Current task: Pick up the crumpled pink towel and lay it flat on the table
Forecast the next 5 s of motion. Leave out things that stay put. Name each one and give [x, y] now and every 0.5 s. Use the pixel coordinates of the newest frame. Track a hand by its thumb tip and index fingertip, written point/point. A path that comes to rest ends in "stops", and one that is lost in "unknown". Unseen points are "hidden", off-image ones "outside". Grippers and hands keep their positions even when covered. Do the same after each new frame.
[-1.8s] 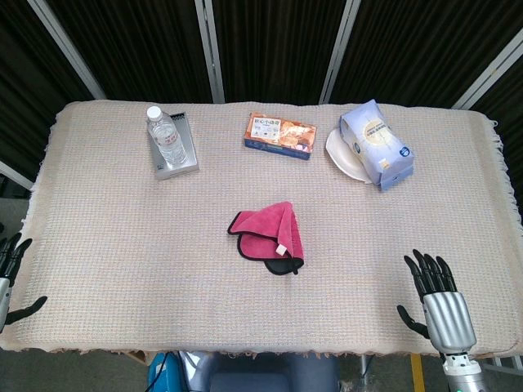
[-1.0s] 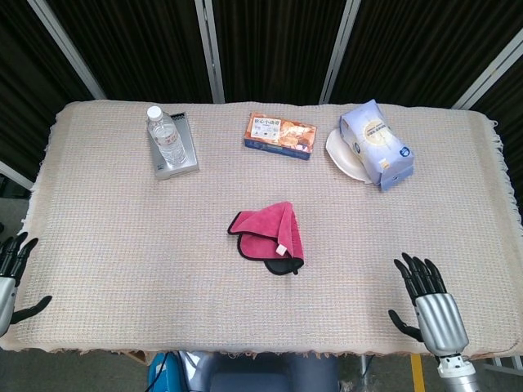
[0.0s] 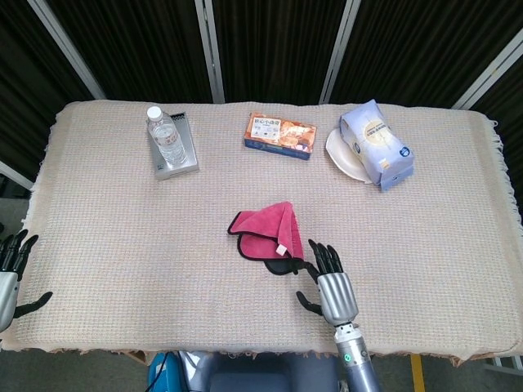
right robot hand: [297, 292]/[296, 265] [292, 285]/[292, 259] [288, 277]/[289, 252] [293, 269]/[295, 244] [293, 273]/[295, 247] [294, 272]/[296, 249] [303, 265]/[303, 244] [304, 266]/[304, 247] [305, 267]/[304, 253] [307, 266]/[305, 260] [306, 266]/[305, 263]

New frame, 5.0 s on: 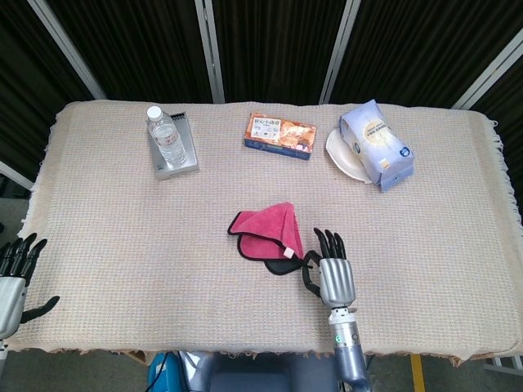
pink towel with black trim: [271, 237] [271, 237] [270, 235] [269, 228] [265, 218] [263, 213] [264, 212] [265, 213] [266, 214] [267, 215] [265, 211]
left robot hand: [59, 297]/[47, 240] [61, 296]/[49, 239] [65, 293]/[54, 236] [75, 286]/[65, 230] [102, 257]/[91, 201] [144, 223]/[140, 175] [181, 211]/[181, 178] [207, 206]/[210, 186] [221, 206]/[223, 190] [228, 206]/[227, 189] [226, 195]/[227, 178]
right robot hand: [306, 266]/[305, 263] [299, 249]/[298, 245] [290, 225]/[289, 219] [274, 192]/[273, 187] [262, 169]/[262, 164] [261, 160]/[260, 155] [262, 160]/[261, 155] [264, 162]/[263, 157] [268, 162]/[267, 157] [275, 161]/[274, 156] [285, 160]/[284, 155]

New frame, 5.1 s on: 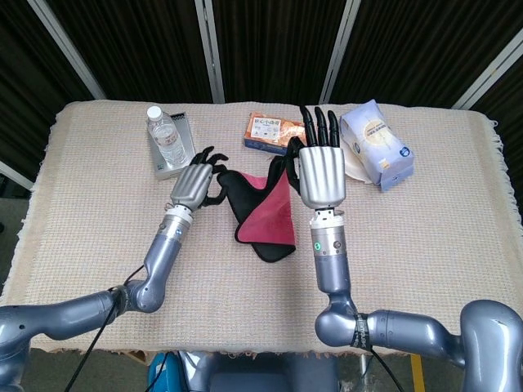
pink towel with black trim: [263, 207] [257, 174] [275, 161] [291, 154] [302, 156] [292, 198] [284, 219] [282, 230] [281, 235] [278, 240] [274, 247]
left robot hand: [226, 188]/[226, 171] [220, 157]/[219, 140] [228, 139]/[229, 122] [254, 132]/[254, 116] [268, 148]/[269, 131] [251, 207]/[254, 191] [230, 243]/[233, 228] [224, 260]/[228, 245] [223, 267]/[227, 253] [220, 275]/[224, 261] [216, 283]/[221, 269]
right robot hand: [290, 159]/[289, 154] [315, 149]/[315, 145] [338, 132]/[339, 127] [344, 117]/[346, 112] [348, 120]/[350, 115] [353, 182]/[354, 178] [358, 216]/[359, 212] [359, 239]/[360, 235] [355, 255]/[355, 251] [354, 260]/[354, 256] [357, 268]/[357, 264]

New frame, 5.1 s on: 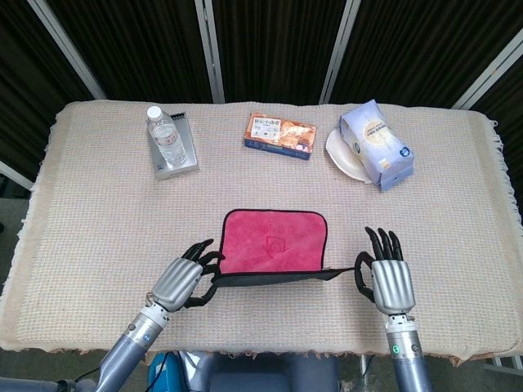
pink towel with black trim: [273, 248] [270, 256] [266, 270] [266, 270] [266, 270] [266, 270] [266, 270] [266, 270] [266, 272] [268, 273] [270, 274]
left robot hand: [215, 285]/[220, 271] [212, 296]/[217, 283] [202, 332]/[217, 299] [192, 329]/[208, 285] [154, 309]/[163, 260] [143, 301]/[147, 251] stops
right robot hand: [357, 269]/[358, 265] [353, 280]/[353, 276] [360, 295]/[360, 256] [364, 301]/[366, 257] [342, 322]/[337, 301] [316, 331]/[311, 309] [316, 329]/[302, 304] [316, 334]/[303, 311] [320, 337]/[308, 316] [326, 339]/[314, 318] [331, 337]/[320, 315]

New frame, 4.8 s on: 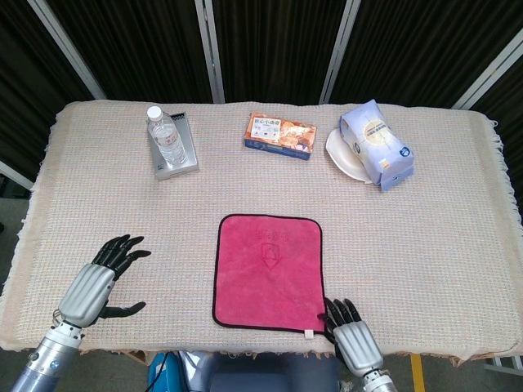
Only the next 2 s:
left robot hand: [145, 303]/[150, 252] [145, 303]/[150, 252] [144, 302]/[149, 252] [128, 297]/[127, 239] [75, 293]/[64, 237]
right robot hand: [330, 337]/[319, 315] [333, 337]/[321, 315] [328, 333]/[320, 297] [373, 300]/[369, 259] [410, 298]/[416, 248]

